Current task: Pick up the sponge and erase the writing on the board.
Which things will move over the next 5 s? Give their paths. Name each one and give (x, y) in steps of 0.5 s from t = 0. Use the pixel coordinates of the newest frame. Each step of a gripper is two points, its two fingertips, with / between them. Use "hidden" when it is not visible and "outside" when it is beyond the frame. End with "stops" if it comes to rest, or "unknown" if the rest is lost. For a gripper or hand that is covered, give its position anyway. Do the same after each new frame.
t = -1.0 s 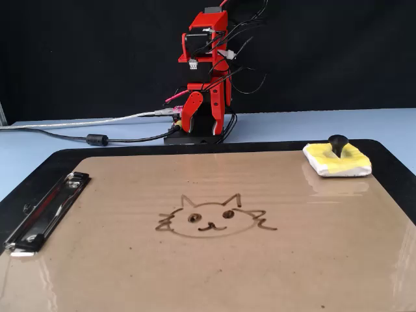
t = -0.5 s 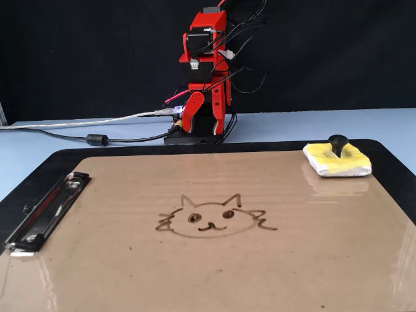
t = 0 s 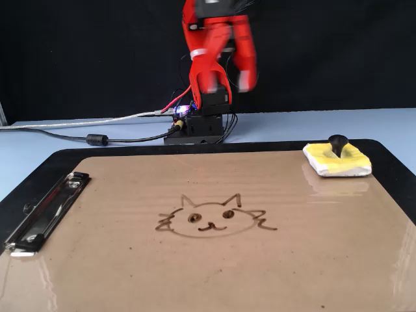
yellow and white sponge with black knob: (337, 158) (337, 158) (337, 158) (337, 158) (336, 158) (295, 163) (222, 165) (182, 190) (177, 208) (170, 212) (155, 220)
red robot gripper: (209, 92)/(245, 91) (344, 122)/(371, 107) (341, 139)/(363, 126) (337, 157)/(356, 144) (341, 161)/(353, 151) (295, 166)/(311, 159) (212, 166)/(232, 165) (169, 193)/(187, 196) (165, 211)/(181, 213) (155, 214)/(171, 217) (137, 222)/(152, 226)

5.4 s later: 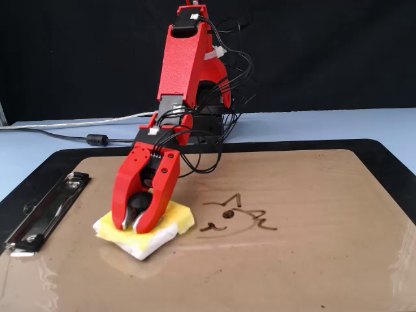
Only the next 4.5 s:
yellow and white sponge with black knob: (144, 226) (166, 214) (188, 202) (207, 191) (223, 189) (249, 215) (279, 218) (305, 190) (330, 162) (328, 154)
red robot gripper: (122, 229)/(137, 233) (148, 217)/(163, 219) (173, 204)/(188, 206) (195, 193)/(210, 193) (215, 191)/(230, 191) (244, 219)/(260, 217) (279, 224)/(295, 221) (309, 195)/(322, 190) (338, 166)/(349, 160) (339, 160)/(354, 148)

